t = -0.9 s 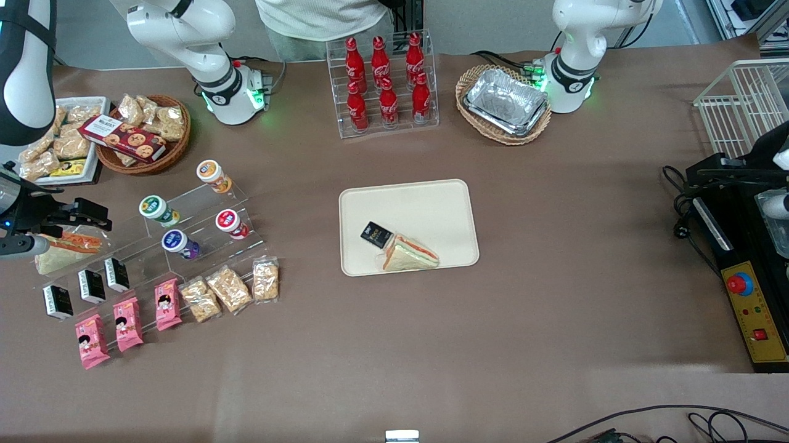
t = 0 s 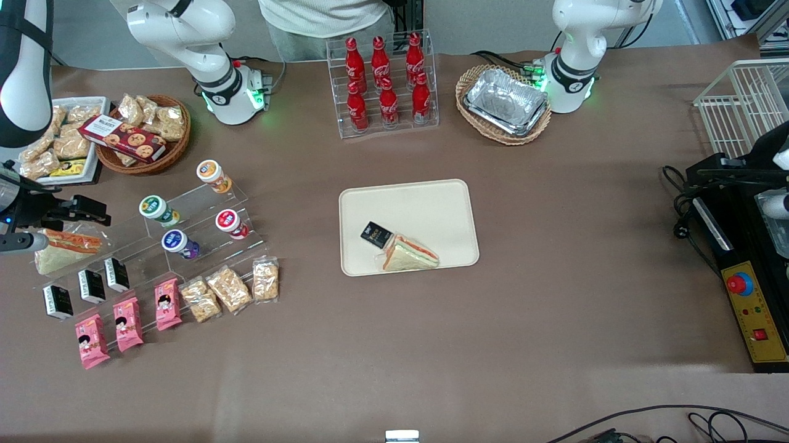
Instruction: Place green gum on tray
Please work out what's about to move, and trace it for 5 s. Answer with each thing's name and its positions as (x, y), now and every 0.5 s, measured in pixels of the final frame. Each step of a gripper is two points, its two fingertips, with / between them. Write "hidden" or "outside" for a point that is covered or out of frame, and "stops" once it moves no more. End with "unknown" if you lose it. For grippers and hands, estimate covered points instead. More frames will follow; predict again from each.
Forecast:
green-lidded gum bottle: (159, 210) (159, 210) (159, 210) (159, 210) (159, 210) (159, 210) (159, 210) (135, 197) (170, 181) (244, 185) (308, 199)
gripper: (66, 227)/(109, 222) (92, 202)/(130, 197) (107, 198)/(144, 194) (126, 202)/(160, 199) (138, 204)/(171, 203) (144, 211)/(170, 210) (146, 213)/(167, 212) (119, 197)/(142, 195) (155, 174)/(180, 175) (224, 179)/(248, 182) (296, 195)/(318, 199)

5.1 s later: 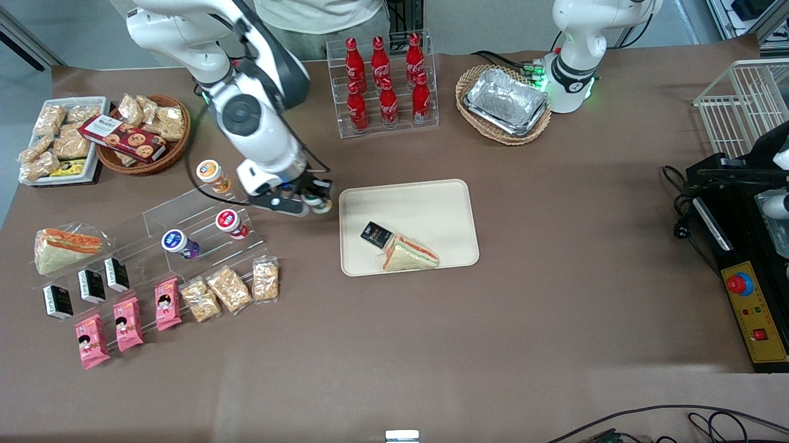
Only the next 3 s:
green-lidded gum bottle: (317, 202) (351, 195) stops
gripper: (305, 196)/(325, 200) (344, 193)/(362, 197) (345, 195)/(365, 199) (337, 196)/(366, 204) (270, 204)/(305, 208) (130, 225)/(169, 229) unknown

